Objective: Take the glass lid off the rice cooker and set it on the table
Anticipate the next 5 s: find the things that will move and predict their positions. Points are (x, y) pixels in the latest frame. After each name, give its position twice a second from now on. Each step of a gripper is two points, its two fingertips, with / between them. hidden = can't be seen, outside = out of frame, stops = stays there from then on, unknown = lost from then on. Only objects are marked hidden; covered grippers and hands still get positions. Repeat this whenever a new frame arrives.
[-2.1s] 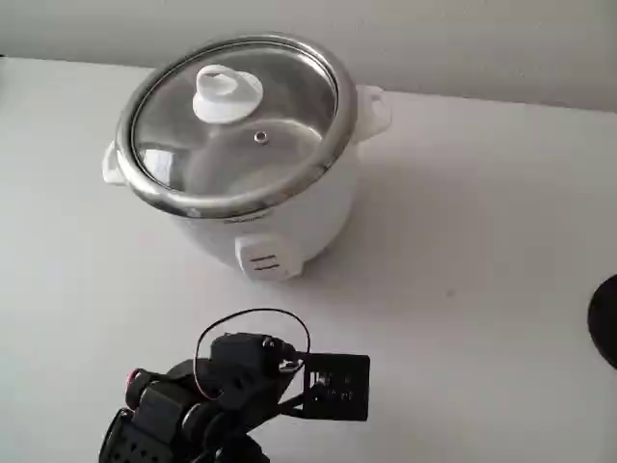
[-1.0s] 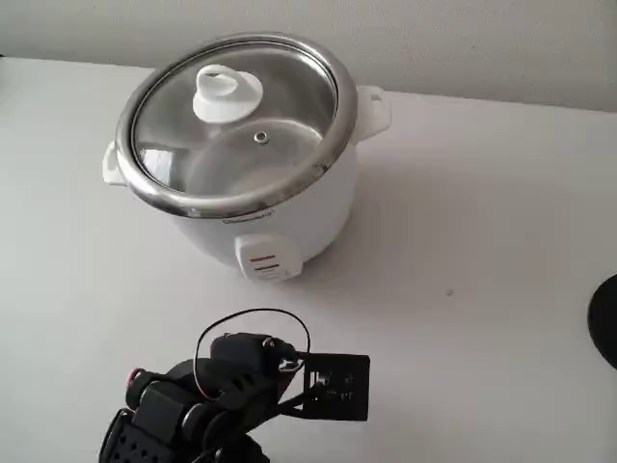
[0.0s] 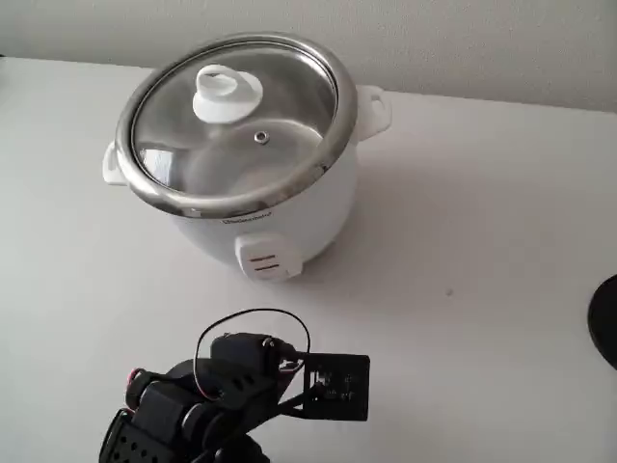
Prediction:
glass lid with white knob: (234, 118) (234, 118) (234, 118) (234, 118) (234, 118) (234, 118) (234, 118) (234, 118) (233, 111) (242, 97) (322, 98)
gripper: (311, 358)/(311, 358) (311, 358)/(311, 358) (338, 355)/(319, 349) (340, 244)/(307, 229) (264, 108)/(224, 103) (239, 66)/(203, 63) (234, 49)/(198, 46) (255, 48)/(254, 48) (251, 33)/(251, 33) outside outside

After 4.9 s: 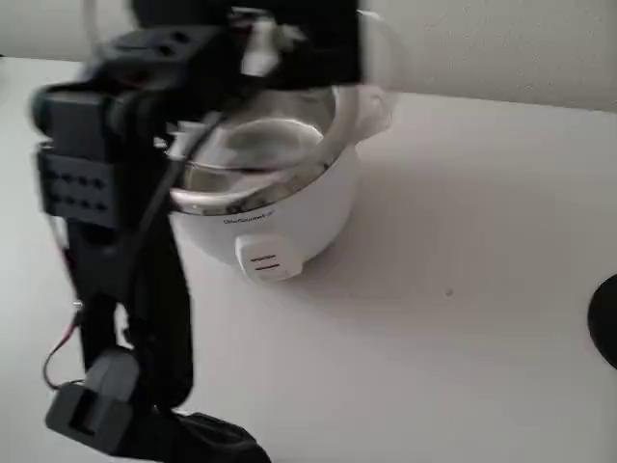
glass lid with white knob: (283, 79) (478, 174) (473, 263) (452, 300) (439, 301) stops
gripper: outside (543, 55)/(543, 55) (541, 213)/(541, 212) (482, 263)/(481, 263) (459, 282)/(455, 279) (442, 301)/(396, 269) (450, 251)/(397, 219) (390, 227)/(382, 223) (311, 302)/(311, 302) (292, 337)/(292, 337) (297, 348)/(297, 348)

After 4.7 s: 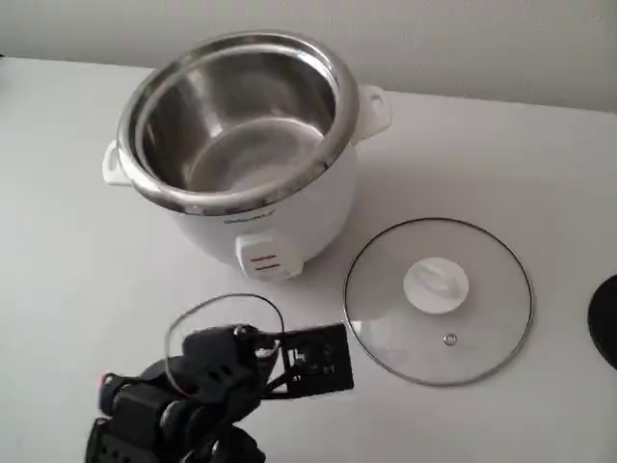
gripper: (290, 338)/(290, 338) (300, 351)/(300, 351) stops

